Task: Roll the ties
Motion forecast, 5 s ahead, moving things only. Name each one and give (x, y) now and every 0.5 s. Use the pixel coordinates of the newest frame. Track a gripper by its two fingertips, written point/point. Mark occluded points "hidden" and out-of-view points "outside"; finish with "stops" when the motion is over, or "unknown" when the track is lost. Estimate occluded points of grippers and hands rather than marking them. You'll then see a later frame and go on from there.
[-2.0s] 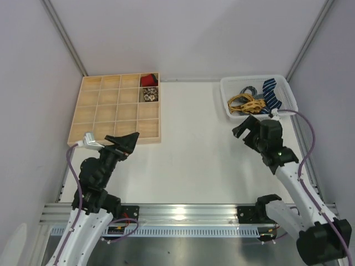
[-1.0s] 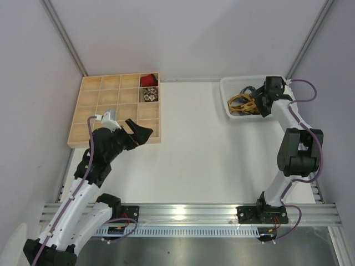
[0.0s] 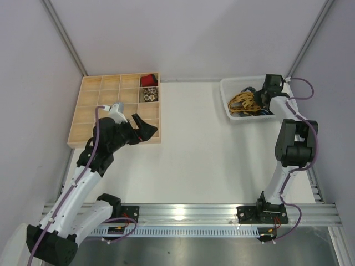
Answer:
yellow patterned tie: (246, 103) (247, 101) (247, 99) (235, 106) (231, 108) (230, 108) (228, 100) (227, 95) (218, 86) (205, 81) (200, 82)
robot's left gripper: (143, 131)/(156, 128) (168, 124)/(178, 125) (207, 121)/(214, 123) (212, 115)/(217, 116) (214, 113)/(221, 113) (218, 109)/(220, 109) (218, 93)/(218, 93) (211, 61)/(211, 61) (207, 53)/(207, 53) (193, 43)/(193, 43) (183, 46)/(183, 46)
robot's right gripper: (256, 98)/(256, 99) (265, 63)/(265, 64) (247, 71)/(247, 72) (232, 95)/(232, 95) (226, 98)/(226, 99) (225, 99)/(225, 99) (223, 95)/(228, 109) (254, 97)/(264, 109) (250, 103)/(260, 115) (205, 127)/(221, 122) (206, 128)/(225, 120)

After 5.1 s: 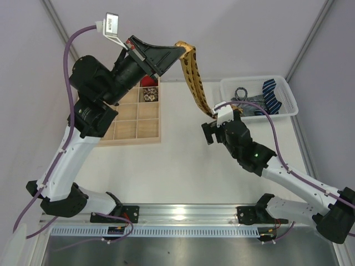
yellow patterned tie: (199, 82) (199, 83) (178, 99) (169, 146) (169, 181) (174, 184) stops
robot's left gripper: (184, 47)/(184, 47) (186, 50)/(186, 50) (169, 52)/(169, 52) (121, 109)/(121, 109) (114, 145)/(114, 145) (123, 161)/(123, 161) (111, 170)/(122, 151) (126, 156)/(143, 146) (157, 153)/(174, 150) (169, 172)/(185, 166) (165, 173)/(181, 164)
robot's right gripper: (207, 128)/(226, 119) (201, 122)/(218, 112) (207, 113)/(207, 113) (200, 143)/(200, 143) (193, 196)/(193, 196) (186, 190)/(186, 190) (187, 187)/(187, 187) (184, 173)/(193, 172) (198, 154)/(214, 153) (201, 182)/(216, 193) (200, 183)/(211, 197)

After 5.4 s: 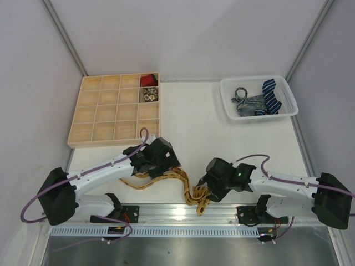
yellow patterned tie: (174, 185) (182, 183) (190, 181) (194, 175) (194, 173) (192, 173) (188, 173) (187, 172) (187, 172) (192, 170) (200, 168)
robot's left gripper: (163, 173)/(179, 165) (162, 169)/(176, 163) (162, 163)/(176, 158) (161, 160)/(174, 156) (162, 163)/(172, 160) (173, 168)/(173, 168) (173, 165)/(173, 165) (174, 166)/(174, 166) (174, 166)/(174, 166) (174, 166)/(174, 166) (168, 162)/(168, 162)
robot's right gripper: (198, 185)/(206, 197) (214, 191)/(214, 191) (229, 184)/(229, 184) (234, 162)/(237, 162) (233, 152)/(250, 154) (245, 167)/(245, 167) (243, 165)/(243, 165) (241, 167)/(241, 167) (244, 167)/(244, 167) (274, 173)/(274, 173) (257, 146)/(257, 146)

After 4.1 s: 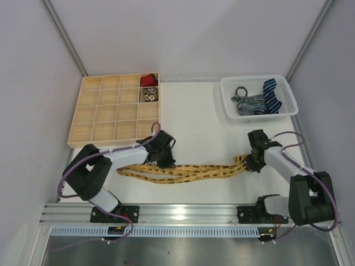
yellow patterned tie: (187, 171) (194, 169) (201, 168) (202, 167) (204, 166) (205, 166) (208, 165) (213, 165) (211, 165) (213, 165) (215, 164)
robot's left gripper: (174, 166)/(174, 166) (174, 166)/(174, 166) (168, 159)/(168, 159) (167, 162)/(167, 162) (158, 155)/(159, 155) (134, 154)/(134, 154) (133, 163)/(137, 160) (133, 163)/(135, 162) (133, 162)/(133, 162) (128, 168)/(128, 168) (128, 163)/(136, 157)
robot's right gripper: (250, 169)/(250, 169) (278, 167)/(278, 167) (253, 151)/(253, 151) (252, 161)/(252, 161) (261, 157)/(261, 157) (206, 156)/(206, 156) (225, 162)/(225, 162) (224, 152)/(224, 152) (211, 160)/(211, 160) (224, 159)/(224, 159) (249, 156)/(257, 162)

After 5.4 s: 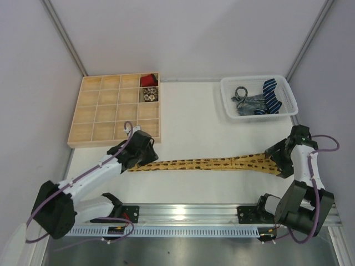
robot's left gripper: (150, 159)/(157, 156) (156, 157)/(164, 155) (156, 159)/(165, 157) (156, 159)/(165, 157) (156, 159)/(165, 157) (156, 158)/(165, 157) (157, 163)/(157, 163) (149, 164)/(155, 162) (147, 165)/(147, 165) (143, 163)/(143, 163) (142, 162)/(142, 162)
robot's right gripper: (267, 159)/(278, 174) (275, 166)/(283, 181) (270, 169)/(276, 179) (273, 171)/(274, 172) (275, 169)/(275, 169) (278, 155)/(278, 155) stops

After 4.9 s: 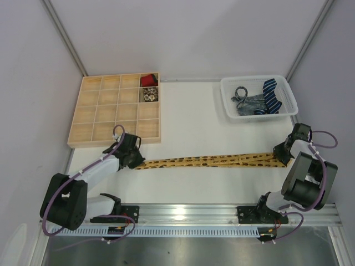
robot's left gripper: (142, 162)/(142, 162) (142, 162)/(142, 162) (142, 162)/(142, 162) (142, 162)/(142, 162) (137, 164)/(142, 162) (133, 153)/(145, 147) (159, 150)/(164, 149) (160, 152)/(166, 151) (161, 152)/(167, 151) (138, 149)/(148, 145) (119, 156)/(130, 150)
robot's right gripper: (275, 155)/(275, 155) (277, 157)/(277, 157) (276, 159)/(277, 160) (271, 159)/(277, 170) (269, 146)/(276, 154) (269, 147)/(273, 153) (280, 147)/(283, 152) (280, 154)/(282, 157) (279, 158)/(281, 160) (227, 133)/(232, 135) (164, 157)/(167, 157)

